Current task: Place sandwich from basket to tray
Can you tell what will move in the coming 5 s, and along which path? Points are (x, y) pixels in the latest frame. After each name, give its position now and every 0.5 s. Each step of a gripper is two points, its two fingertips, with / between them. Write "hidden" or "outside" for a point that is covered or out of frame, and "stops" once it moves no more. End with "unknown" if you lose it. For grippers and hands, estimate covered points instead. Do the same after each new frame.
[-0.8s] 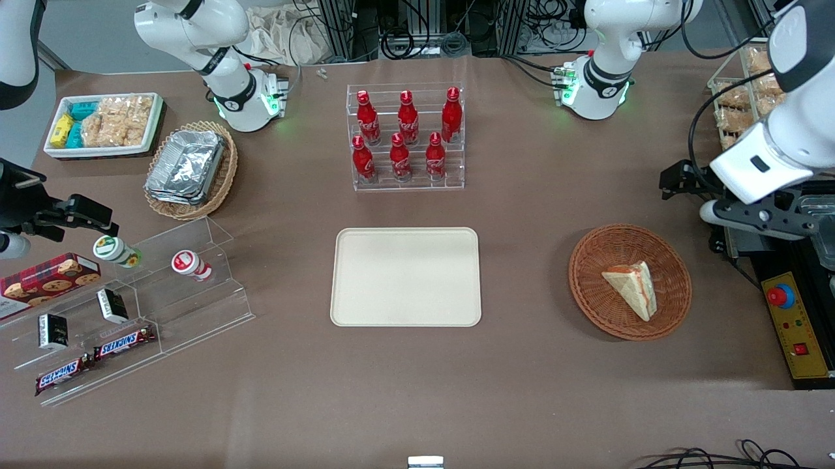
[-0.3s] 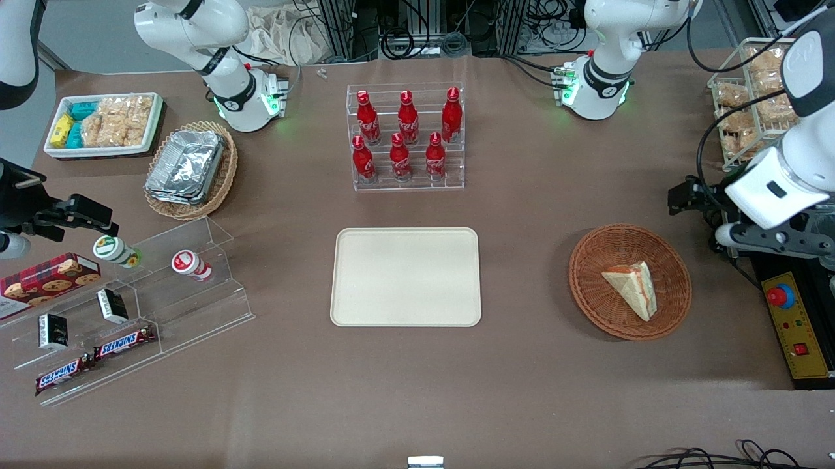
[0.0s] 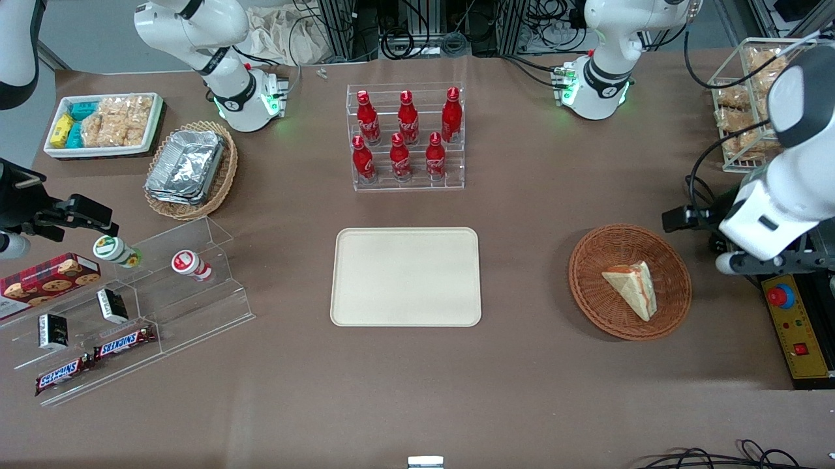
triangular sandwich: (631, 288) (631, 288) (631, 288) (631, 288) (631, 288) (631, 290) (636, 290) (608, 281) (565, 269) (528, 258) hidden
gripper: (667, 236)/(717, 234) (647, 284)/(681, 262) (633, 300)/(662, 275) (630, 301)/(656, 276) (628, 298)/(652, 274) (623, 300)/(642, 281) (630, 298)/(639, 289) (659, 258)/(667, 254) (617, 226)/(627, 225) (517, 237)/(526, 237) (461, 263)/(469, 262)

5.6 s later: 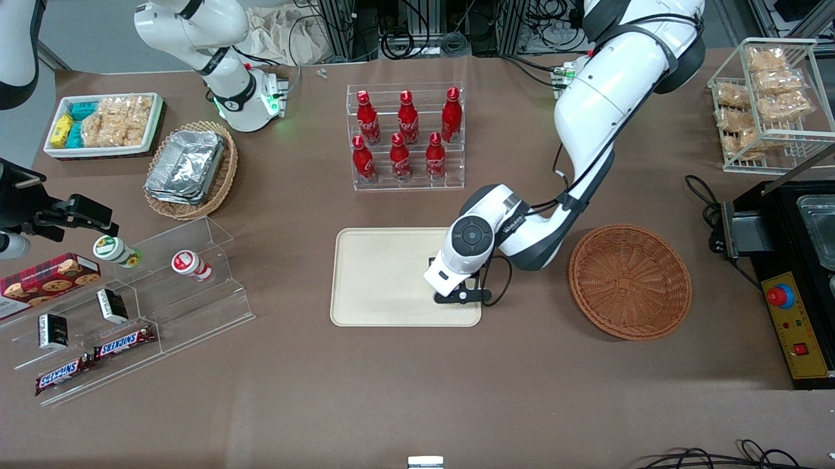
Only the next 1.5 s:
gripper: (450, 273)/(460, 273) (456, 283)/(492, 277) (533, 263)/(577, 254) (637, 241)/(685, 238)

